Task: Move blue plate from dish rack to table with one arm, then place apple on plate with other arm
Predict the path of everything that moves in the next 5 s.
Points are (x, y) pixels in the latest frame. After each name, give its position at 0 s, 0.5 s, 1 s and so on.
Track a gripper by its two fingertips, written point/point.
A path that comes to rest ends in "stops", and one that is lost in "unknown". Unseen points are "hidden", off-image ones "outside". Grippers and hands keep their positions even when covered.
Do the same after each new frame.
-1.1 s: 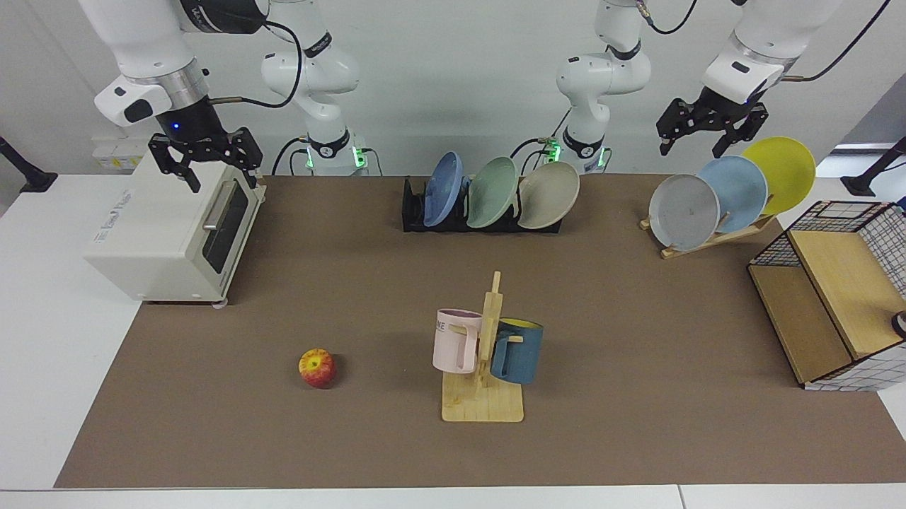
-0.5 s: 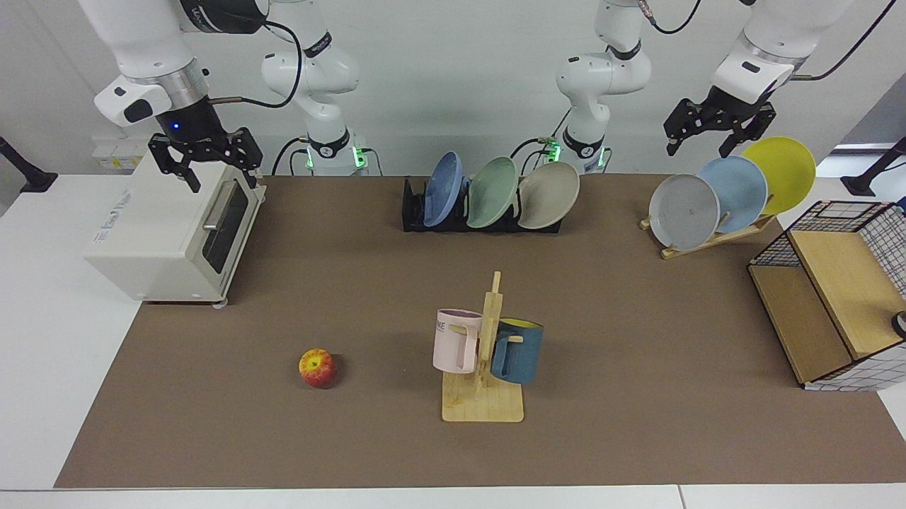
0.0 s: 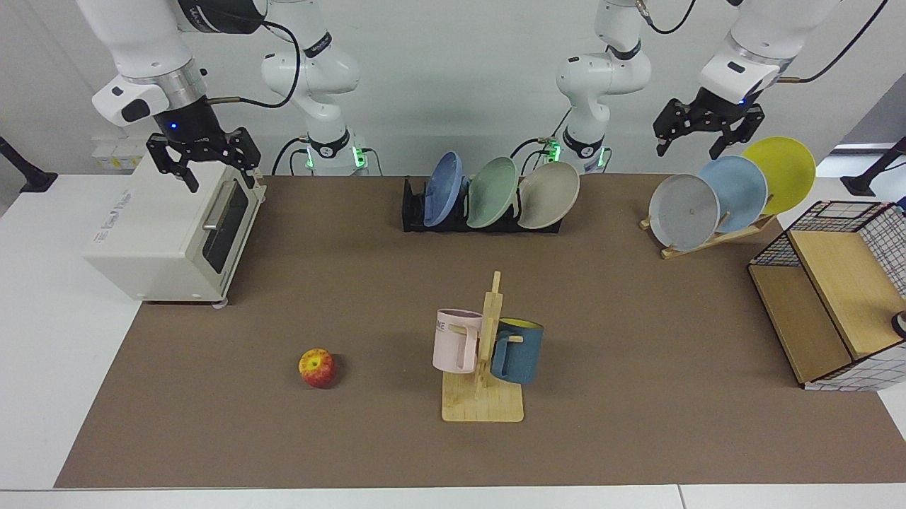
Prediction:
blue plate: (443, 188) (443, 188) (443, 188) (443, 188) (442, 188) (447, 189) (466, 194) (484, 218) (490, 251) (488, 268) (481, 274)
red-yellow apple: (317, 368) (317, 368) (317, 368) (317, 368) (317, 368) (317, 368) (317, 370) (316, 372) (315, 372) (298, 357) (281, 326)
robot's left gripper: (659, 154)/(709, 156) (556, 149)/(601, 159) (472, 160)/(512, 170) (441, 172)/(476, 181) (453, 183)/(461, 184) (452, 170)/(455, 171) (478, 177)/(481, 178) (511, 220)/(515, 221) (516, 257)/(519, 259) (518, 271)/(521, 272) (504, 279)/(510, 282)
robot's right gripper: (199, 191)/(251, 187) (184, 183)/(235, 181) (201, 206)/(252, 205) (216, 265)/(267, 264) (250, 323)/(299, 323) (272, 363)/(317, 364) (292, 382)/(335, 383) (299, 382)/(341, 383) (305, 383)/(336, 384) (286, 372)/(319, 371) (268, 334)/(303, 333)

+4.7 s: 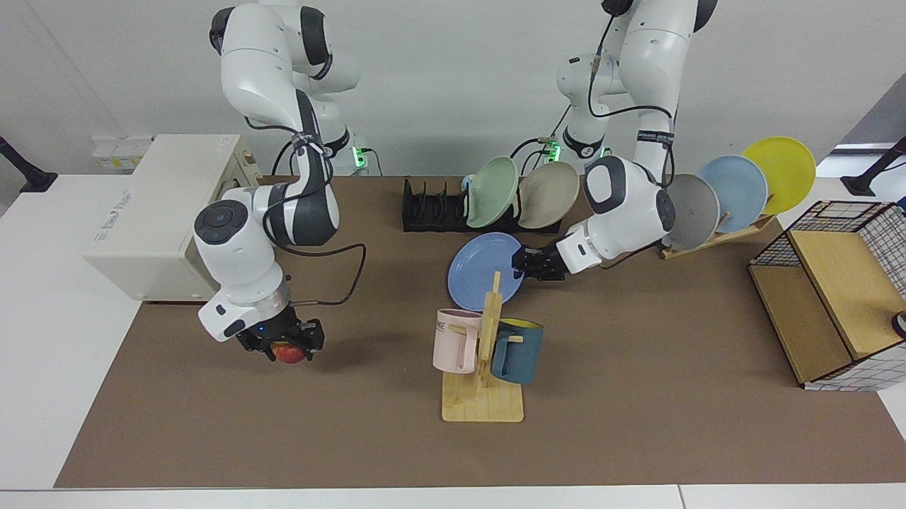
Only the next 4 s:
red-yellow apple: (289, 346) (274, 308) (284, 294) (360, 283) (455, 261) (470, 267) stops
robot's left gripper: (512, 277)/(514, 279) (497, 276)/(514, 285) (514, 270)/(547, 283) (580, 220)/(627, 232) (597, 167)/(648, 176) (615, 166)/(665, 173) (613, 166)/(664, 173) (619, 168)/(670, 171) (624, 168)/(675, 172)
robot's right gripper: (276, 358)/(310, 357) (258, 312)/(294, 311) (266, 307)/(301, 305) (348, 297)/(381, 298) (446, 268)/(475, 272) (458, 277)/(484, 282) (451, 269)/(489, 276) (340, 268)/(386, 268) (227, 258)/(279, 251)

